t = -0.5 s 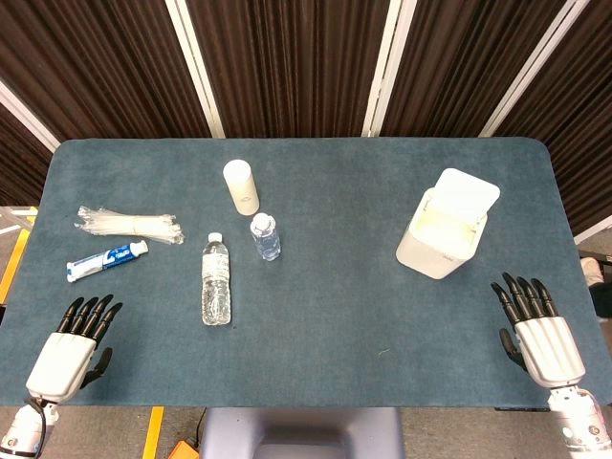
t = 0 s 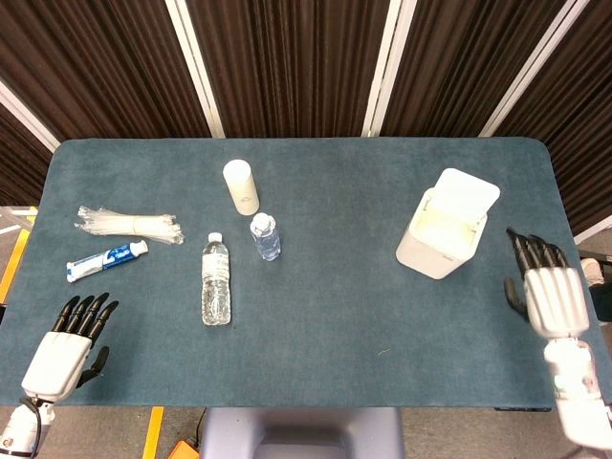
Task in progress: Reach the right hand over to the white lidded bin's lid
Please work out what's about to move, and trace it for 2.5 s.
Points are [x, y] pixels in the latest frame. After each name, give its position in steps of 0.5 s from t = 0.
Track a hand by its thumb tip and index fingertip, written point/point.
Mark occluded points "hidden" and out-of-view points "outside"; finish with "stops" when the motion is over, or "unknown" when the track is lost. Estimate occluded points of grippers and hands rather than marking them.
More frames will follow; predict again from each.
right robot hand: [508, 279]/[508, 229] [489, 193]/[488, 142] [484, 204]/[483, 171] [474, 225]/[470, 195] [461, 258]/[453, 227] [473, 263]/[456, 213]

